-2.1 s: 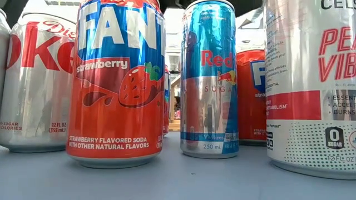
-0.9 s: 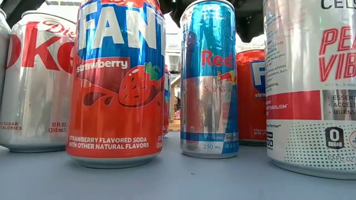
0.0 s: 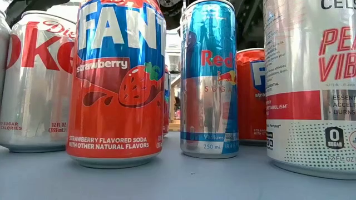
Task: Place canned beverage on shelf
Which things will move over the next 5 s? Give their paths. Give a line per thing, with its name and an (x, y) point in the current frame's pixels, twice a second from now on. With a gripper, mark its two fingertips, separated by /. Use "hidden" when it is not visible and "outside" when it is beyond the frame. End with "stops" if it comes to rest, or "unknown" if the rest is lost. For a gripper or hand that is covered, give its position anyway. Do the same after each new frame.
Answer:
silver and red beverage can: hidden hidden hidden hidden (190, 11) (179, 30) (162, 61) (157, 75) (158, 85) (158, 94) (158, 98)
robot gripper: outside outside outside outside (175, 3)/(209, 3) (162, 19)/(196, 19) (143, 51)/(171, 51) (139, 66)/(165, 66) (140, 76)/(166, 76) outside outside

